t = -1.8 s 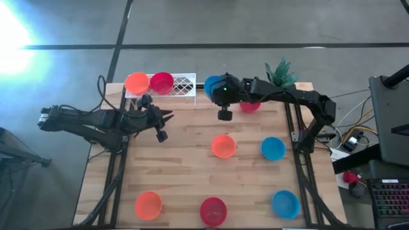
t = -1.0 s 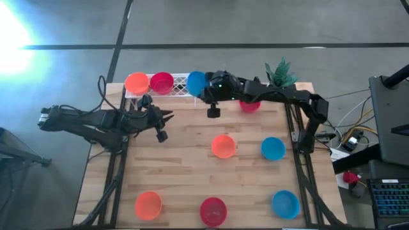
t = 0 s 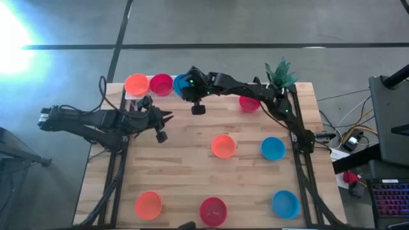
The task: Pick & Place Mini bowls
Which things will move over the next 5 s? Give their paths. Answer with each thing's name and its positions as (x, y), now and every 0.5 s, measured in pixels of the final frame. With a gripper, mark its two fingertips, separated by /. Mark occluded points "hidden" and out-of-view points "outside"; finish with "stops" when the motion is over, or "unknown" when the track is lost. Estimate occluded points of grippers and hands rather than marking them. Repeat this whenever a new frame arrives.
robot's left gripper: (172, 112)/(173, 115) (171, 113)/(173, 115) (171, 113)/(173, 115) (171, 113)/(173, 115) (171, 113)/(172, 115) (170, 112)/(171, 115) (166, 124)/(166, 127) (161, 148)/(160, 151) (156, 170)/(155, 173) (151, 186)/(150, 188) (155, 193)/(154, 196)
robot's right gripper: (186, 98)/(186, 98) (188, 99)/(188, 99) (188, 99)/(188, 99) (188, 100)/(188, 98) (190, 94)/(190, 90) (192, 89)/(192, 86) (202, 99)/(202, 96) (211, 121)/(210, 117) (214, 137)/(213, 133) (213, 142)/(212, 138) (212, 142)/(211, 138)

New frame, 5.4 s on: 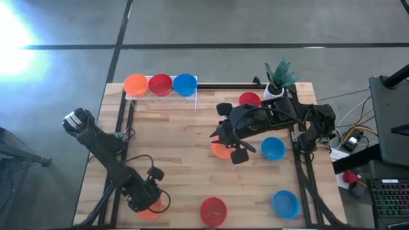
orange mini bowl: (148, 206) (148, 206) (151, 201) (151, 197) (152, 178) (152, 131) (141, 96) (135, 84) (134, 79) stops
robot's left gripper: (156, 193)/(154, 196) (157, 193)/(156, 195) (160, 191)/(158, 194) (160, 188)/(160, 188) (158, 166)/(158, 166) (152, 118)/(152, 118) (139, 86)/(139, 86) (133, 76)/(133, 76) (125, 72)/(125, 72) (122, 74)/(122, 74) (123, 76)/(123, 76)

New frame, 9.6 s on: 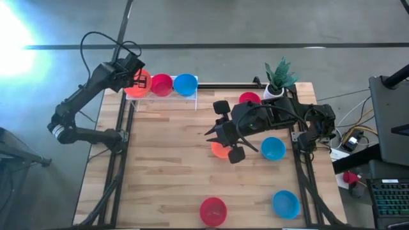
robot's left gripper: (127, 79)/(127, 79) (126, 79)/(129, 80) (125, 78)/(128, 79) (125, 78)/(128, 79) (122, 77)/(125, 78) (121, 74)/(124, 75) (130, 81)/(133, 83) (141, 94)/(143, 96) (146, 97)/(148, 99) stops
robot's right gripper: (207, 140)/(206, 136) (207, 140)/(206, 136) (207, 140)/(206, 136) (207, 140)/(206, 136) (207, 140)/(206, 136) (207, 137)/(206, 133) (209, 123)/(209, 119) (218, 114)/(220, 111) (233, 106)/(235, 104) (239, 106)/(241, 105) (239, 107)/(242, 106)

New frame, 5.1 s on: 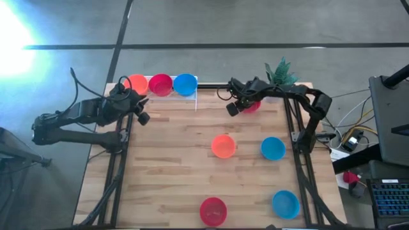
pink-red mini bowl: (250, 102) (248, 103) (242, 105) (227, 111) (211, 118) (199, 129) (197, 138) hidden hidden hidden (197, 139)
robot's left gripper: (146, 96)/(148, 98) (146, 96)/(148, 98) (146, 96)/(148, 98) (146, 96)/(148, 98) (147, 97)/(149, 99) (148, 98)/(150, 100) (148, 98)/(150, 101) (148, 99)/(150, 101) (148, 99)/(150, 101) (156, 108)/(158, 111) (172, 119)/(172, 122)
robot's right gripper: (239, 108)/(242, 106) (239, 110)/(240, 109) (232, 107)/(232, 107) (219, 115)/(219, 115) (207, 128)/(207, 128) (195, 141)/(195, 141) (196, 150)/(196, 150) (198, 151)/(198, 150) (197, 153)/(197, 149) (197, 148)/(197, 143) (201, 136)/(201, 132)

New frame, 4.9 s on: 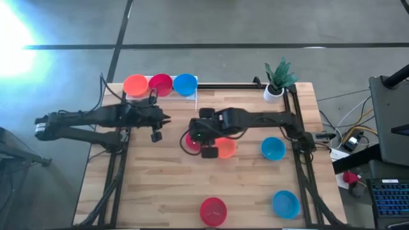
pink-red mini bowl: (197, 139) (197, 139) (197, 139) (197, 139) (197, 140) (197, 141) (196, 140) (195, 141) (194, 139) (189, 127) (178, 105)
robot's left gripper: (170, 118)/(171, 121) (179, 124)/(179, 126) (187, 129)/(187, 131) (191, 129)/(192, 131) (192, 130)/(193, 132) (193, 129)/(193, 132) (191, 130)/(192, 133) (190, 132)/(190, 133) (192, 129)/(192, 129) (186, 116)/(186, 116) (173, 90)/(173, 90)
robot's right gripper: (200, 138)/(200, 133) (209, 130)/(209, 126) (217, 126)/(217, 122) (217, 126)/(217, 122) (218, 126)/(218, 122) (218, 126)/(217, 122) (218, 126)/(217, 122) (217, 126)/(217, 122) (217, 126)/(217, 122) (216, 126)/(215, 122) (213, 125)/(213, 121)

